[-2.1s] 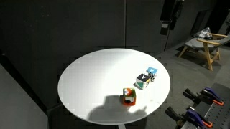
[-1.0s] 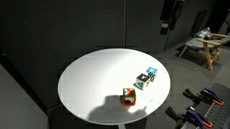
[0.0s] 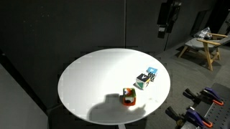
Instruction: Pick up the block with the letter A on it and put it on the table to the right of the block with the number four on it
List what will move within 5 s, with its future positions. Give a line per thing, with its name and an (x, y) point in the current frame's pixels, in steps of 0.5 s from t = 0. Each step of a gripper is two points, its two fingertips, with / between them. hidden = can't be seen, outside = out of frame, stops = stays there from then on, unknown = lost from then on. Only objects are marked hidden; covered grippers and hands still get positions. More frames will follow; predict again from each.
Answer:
gripper: (169, 33)/(162, 38) (162, 36)/(154, 41) (155, 39)/(148, 44) (151, 44)/(143, 49) (149, 50)/(139, 54) (150, 56)/(140, 60) (152, 61)/(143, 65) (152, 61)/(143, 65) (152, 62)/(143, 67) (151, 66)/(142, 71) (151, 68)/(143, 74)

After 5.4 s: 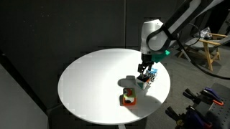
soft block with letter A: (143, 81) (143, 81) (143, 81) (143, 81) (143, 81) (143, 81) (143, 81) (142, 80) (142, 79) (145, 78) (147, 78)
gripper: (150, 70)/(142, 76) (148, 72)/(141, 77) (148, 74)/(141, 79) (148, 75)/(141, 80) (148, 75)/(141, 80) (148, 76)/(142, 81) (147, 78)/(143, 81) (144, 78)/(143, 79) (143, 75)/(142, 76) (146, 74)/(146, 76) (148, 74)/(149, 76)

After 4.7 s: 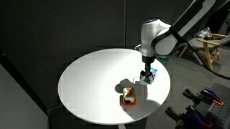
soft block with letter A: (146, 78) (147, 78) (147, 78) (146, 78) (143, 76) (141, 74) (144, 72) (148, 69) (154, 65) (160, 62) (164, 59)
gripper: (147, 74)/(147, 76) (148, 74)/(149, 76) (148, 74)/(149, 76) (148, 75)/(148, 76) (144, 73)/(145, 74) (142, 71)/(144, 72) (144, 67)/(146, 69) (149, 64)/(151, 65) (155, 61)/(156, 62) (161, 59)/(163, 60) (166, 57)/(167, 58)

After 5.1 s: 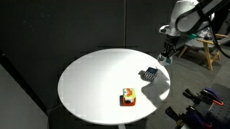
soft block with letter A: (165, 59) (164, 57) (161, 56) (160, 58) (160, 60) (160, 60) (160, 60) (159, 69) stops
gripper: (166, 56)/(167, 58) (166, 54)/(167, 56) (162, 53)/(163, 55) (162, 55)/(162, 56) (161, 57)/(162, 59) (161, 57)/(162, 58) (160, 56)/(163, 59) (159, 53)/(164, 59) (158, 52)/(162, 58) (158, 53)/(161, 60) (162, 55)/(163, 62)

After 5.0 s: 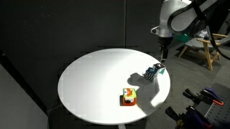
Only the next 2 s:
gripper: (162, 55)/(163, 62) (165, 55)/(166, 62) (169, 53)/(170, 60) (176, 48)/(176, 56) (179, 46)/(176, 52)

